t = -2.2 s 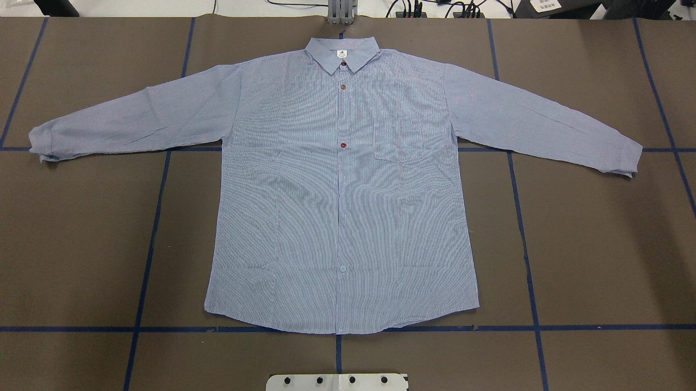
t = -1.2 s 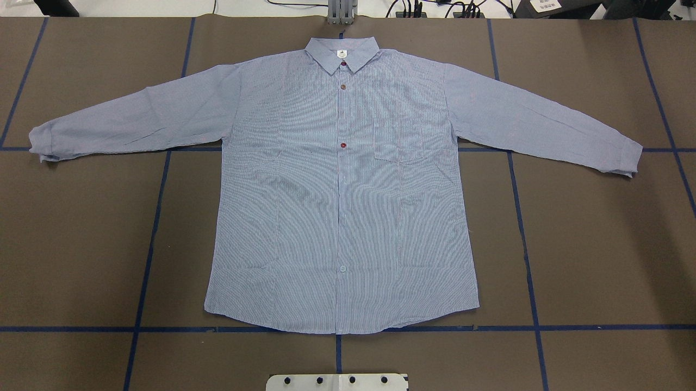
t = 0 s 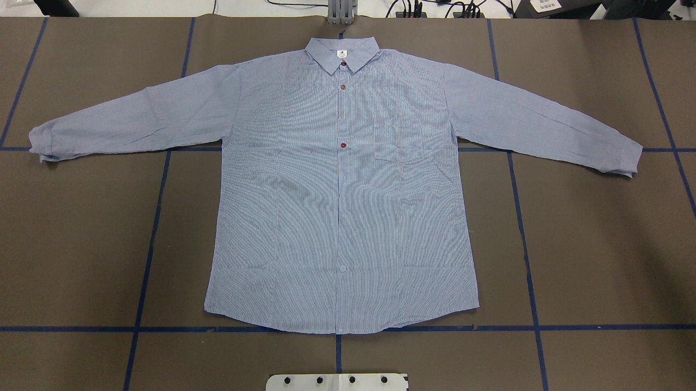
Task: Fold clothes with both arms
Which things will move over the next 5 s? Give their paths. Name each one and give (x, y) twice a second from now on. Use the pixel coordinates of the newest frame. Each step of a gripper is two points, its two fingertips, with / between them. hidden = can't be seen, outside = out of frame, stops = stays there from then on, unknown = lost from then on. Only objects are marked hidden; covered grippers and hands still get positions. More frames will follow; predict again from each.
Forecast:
robot's right gripper: (676, 160)/outside (643, 163)/(681, 156) (637, 170)/(668, 159) (635, 176)/(661, 167) (630, 172)/(654, 164) (624, 173)/(647, 164) (619, 170)/(640, 162) (619, 167)/(635, 161) (628, 164)/(628, 164) (634, 159)/(634, 159) (634, 157)/(650, 157)

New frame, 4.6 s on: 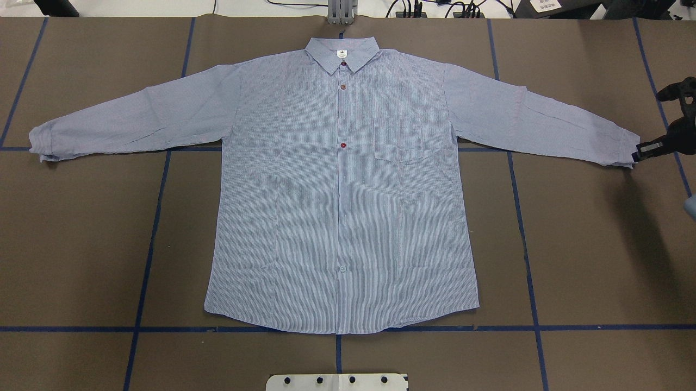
light blue striped shirt: (339, 178) (339, 178) (339, 178) (339, 178) (339, 178) (339, 178) (337, 178) (333, 179) (328, 179) (323, 180) (318, 181)
robot's right gripper: (636, 158)/(636, 158) (633, 156)/(652, 158) (635, 156)/(651, 160) (633, 153)/(649, 157) (626, 156)/(642, 160) (623, 159)/(636, 161) (621, 154)/(622, 154) (603, 131)/(604, 131) (539, 77)/(540, 77) (440, 46)/(440, 46) (360, 26)/(361, 26)

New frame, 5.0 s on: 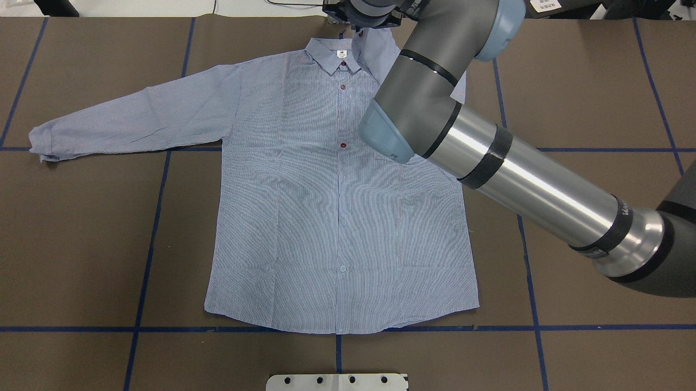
robot's left gripper: outside outside outside outside outside outside outside outside/(31, 131) (18, 136)/(51, 141) (27, 141)/(58, 147) (32, 146)/(63, 152)
robot's right gripper: (355, 27)/(356, 27) (309, 55)/(309, 55) (278, 74)/(290, 77) (238, 65)/(281, 74) (294, 64)/(341, 70) (441, 82)/(490, 77) (582, 106)/(631, 92) (656, 124)/outside stops

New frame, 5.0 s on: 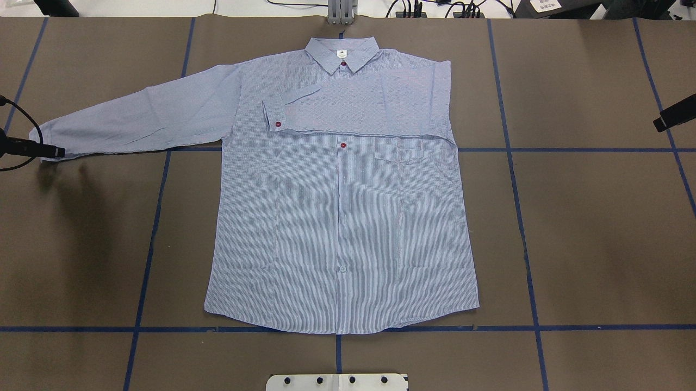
light blue striped shirt: (316, 184) (316, 184) (316, 184) (317, 184) (321, 184) (332, 188) (339, 191) stops
robot's left gripper: (32, 146)/(63, 152) (35, 149)/(61, 154) (50, 152)/(52, 153) (66, 138)/(66, 139) (108, 95)/(108, 95) (195, 76)/(195, 76) (292, 81)/(292, 81) (358, 97)/(358, 96) (375, 108)/(389, 103) (378, 112)/(423, 99) (355, 118)/(396, 110)

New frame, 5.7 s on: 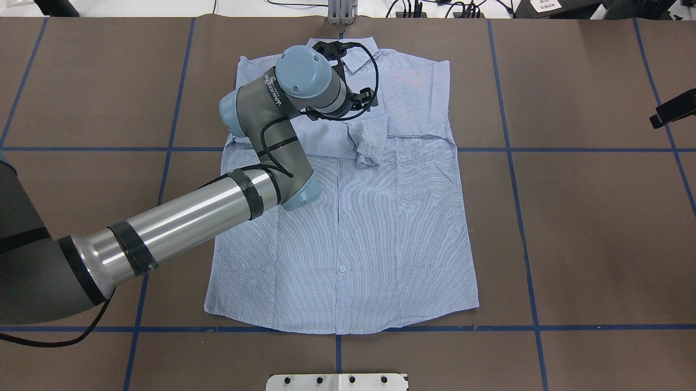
robot's left gripper: (333, 115)/(368, 108) (340, 119)/(375, 112) (346, 131)/(381, 124) (355, 139)/(390, 132) (384, 145)/(421, 135) (422, 160)/(462, 149) (431, 168)/(473, 157) (393, 182)/(438, 176) (285, 204)/(330, 205) (194, 226)/(237, 230) (171, 251)/(212, 249)
robot's right gripper: (655, 122)/outside (656, 123)/outside (656, 123)/outside (656, 123)/outside (657, 124)/outside (657, 125)/outside (650, 123)/outside (577, 135)/(622, 132) (503, 186)/(548, 189) (463, 238)/(508, 241) (458, 247)/(504, 249)

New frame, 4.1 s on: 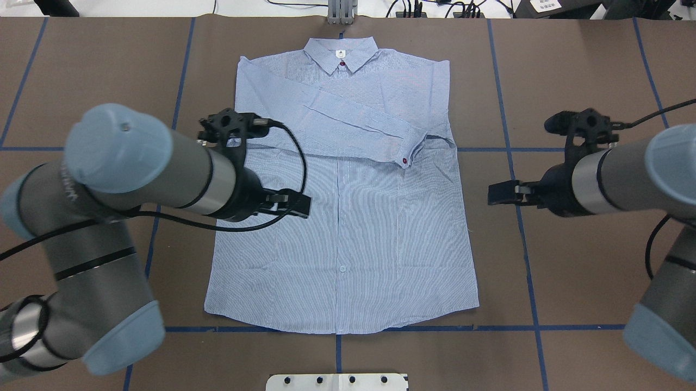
robot's left gripper: (264, 208)/(309, 211) (182, 228)/(225, 232) (176, 257)/(217, 254) (199, 272)/(238, 267) (209, 279)/(236, 276) (205, 287)/(232, 285) (203, 296)/(230, 294) (209, 302)/(229, 301) (216, 303)/(223, 302) (218, 302)/(219, 302) (221, 302)/(223, 302)
robot's right gripper: (493, 198)/(538, 200) (461, 243)/(506, 246) (458, 246)/(504, 249) (458, 247)/(504, 249) (458, 246)/(504, 249) (459, 246)/(504, 249) (460, 246)/(505, 249) (462, 247)/(507, 250) (463, 248)/(508, 250) (470, 250)/(516, 253) (476, 254)/(520, 259)

